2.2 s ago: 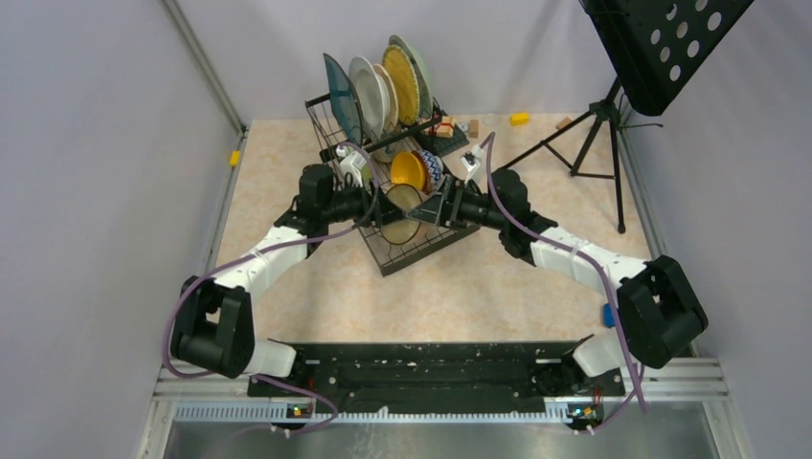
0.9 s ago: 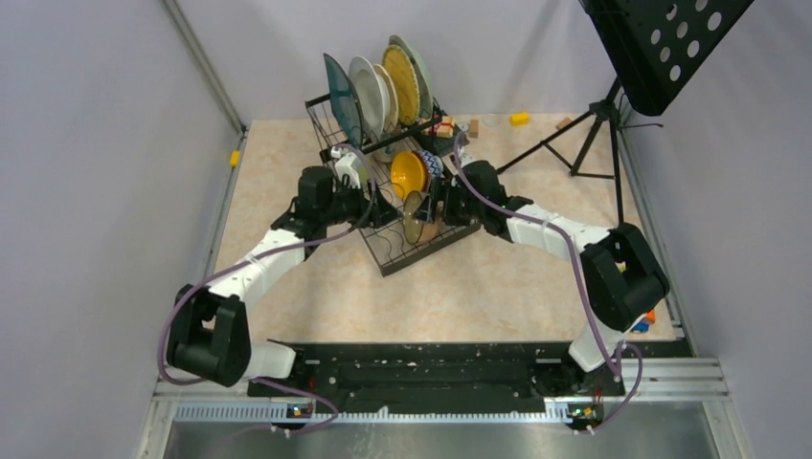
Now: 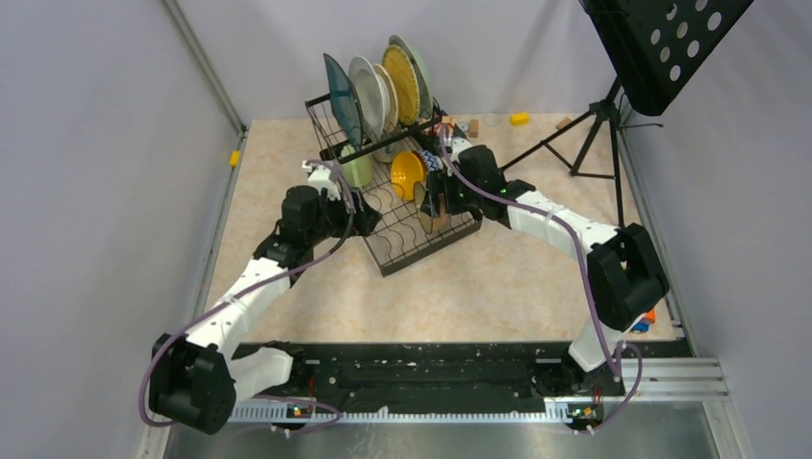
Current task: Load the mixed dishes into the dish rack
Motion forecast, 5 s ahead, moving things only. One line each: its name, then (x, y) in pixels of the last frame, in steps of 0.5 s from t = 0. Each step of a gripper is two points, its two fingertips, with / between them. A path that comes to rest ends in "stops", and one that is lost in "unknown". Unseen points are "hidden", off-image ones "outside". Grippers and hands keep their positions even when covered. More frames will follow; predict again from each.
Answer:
robot's left gripper: (352, 215)/(380, 215) (338, 216)/(369, 212) (332, 228)/(364, 221) (330, 233)/(362, 226) (330, 231)/(362, 223) (332, 232)/(363, 224) (334, 233)/(365, 225) stops
robot's right gripper: (422, 208)/(446, 201) (425, 204)/(448, 195) (426, 204)/(450, 193) (431, 198)/(454, 185) (430, 205)/(453, 190) (433, 210)/(456, 195) (432, 211)/(454, 196) (431, 213)/(452, 200) (430, 213)/(453, 199) stops

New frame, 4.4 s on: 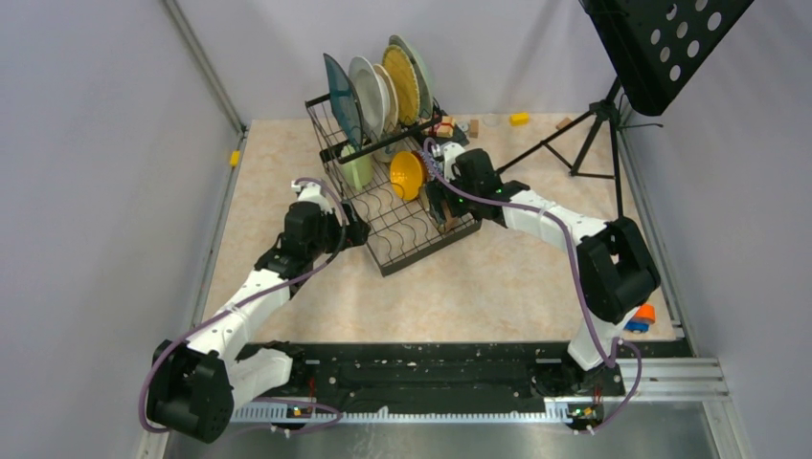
brown bowl: (441, 208) (441, 208) (441, 208) (440, 208) (440, 208) (440, 208) (440, 208) (439, 209) (436, 214) (434, 222) (431, 234)
large white plate: (365, 96) (365, 96) (365, 96) (365, 96) (365, 96) (365, 96) (365, 96) (365, 97) (366, 101) (367, 106) (367, 114)
small cream plate: (384, 99) (384, 99) (384, 99) (384, 99) (384, 99) (384, 99) (384, 99) (384, 99) (385, 102) (386, 108) (387, 116)
yellow plate: (401, 85) (401, 85) (401, 85) (401, 85) (401, 85) (401, 85) (401, 85) (401, 85) (401, 90) (404, 96) (405, 105)
pale green plate: (411, 79) (411, 79) (411, 79) (411, 79) (411, 79) (411, 79) (411, 79) (411, 79) (413, 83) (416, 90) (418, 99)
yellow bowl: (406, 175) (406, 175) (406, 175) (406, 175) (406, 175) (406, 175) (406, 175) (406, 176) (405, 180) (405, 186) (404, 195)
blue patterned bowl: (429, 167) (429, 167) (429, 167) (429, 167) (429, 167) (429, 167) (429, 167) (429, 168) (428, 173) (428, 180) (427, 190)
robot's right gripper: (432, 212)/(456, 199) (434, 212)/(460, 199) (433, 210)/(458, 200) (430, 199)/(456, 190) (445, 195)/(472, 189) (473, 198)/(501, 199) (469, 219)/(497, 219) (459, 226)/(487, 227) (455, 232)/(482, 235) (449, 244)/(475, 246) (438, 261)/(464, 263)

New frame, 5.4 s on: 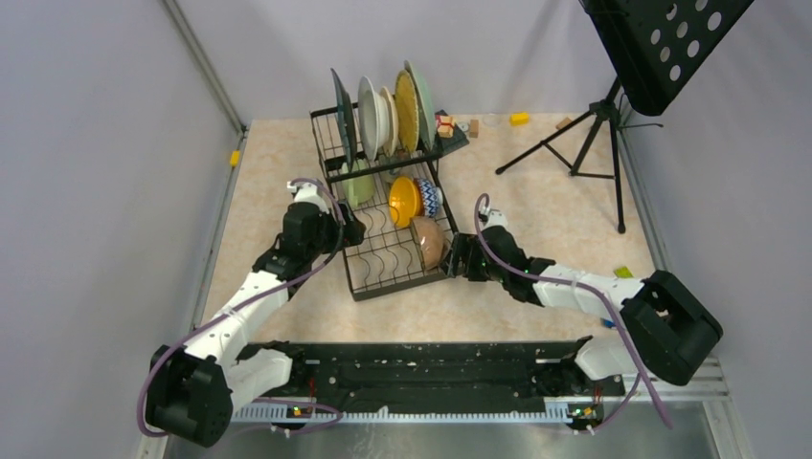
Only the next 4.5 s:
robot's left gripper: (332, 234)/(363, 226) (331, 234)/(362, 226) (331, 234)/(362, 226) (330, 234)/(361, 226) (329, 234)/(361, 226) (305, 231)/(340, 220) (283, 237)/(315, 219) (263, 225)/(294, 204) (250, 222)/(280, 197) (245, 222)/(276, 197)
robot's right gripper: (442, 266)/(469, 267) (455, 263)/(485, 264) (423, 234)/(452, 230) (416, 228)/(446, 221) (417, 232)/(447, 224) (456, 200)/(491, 197) (513, 187)/(547, 201) (520, 183)/(553, 196) (513, 185)/(546, 196) (509, 183)/(540, 196)

